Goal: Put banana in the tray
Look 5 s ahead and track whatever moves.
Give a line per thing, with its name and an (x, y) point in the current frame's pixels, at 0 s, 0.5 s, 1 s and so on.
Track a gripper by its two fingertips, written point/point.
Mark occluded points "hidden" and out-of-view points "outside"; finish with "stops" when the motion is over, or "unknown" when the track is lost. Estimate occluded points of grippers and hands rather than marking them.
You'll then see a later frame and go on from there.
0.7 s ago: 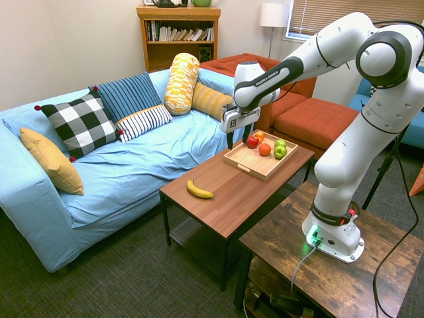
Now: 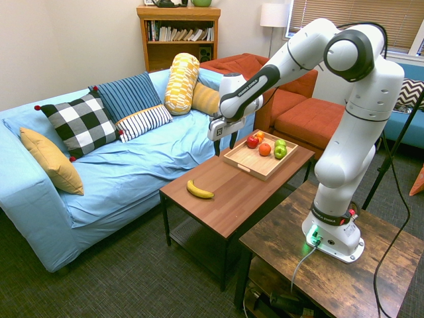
yellow banana: (199, 191) (199, 191) (199, 191) (199, 191) (199, 191) (199, 191) (202, 175) (222, 152) (247, 148) (254, 153) (256, 159)
robot gripper: (217, 156)/(231, 149) (204, 173)/(217, 166) (192, 188)/(205, 181) (190, 195)/(204, 188) (190, 197)/(201, 190) (192, 195)/(199, 190) (194, 177)/(200, 173) (214, 154)/(220, 150) (239, 150)/(246, 147) (247, 154)/(254, 152) (249, 160)/(255, 158)

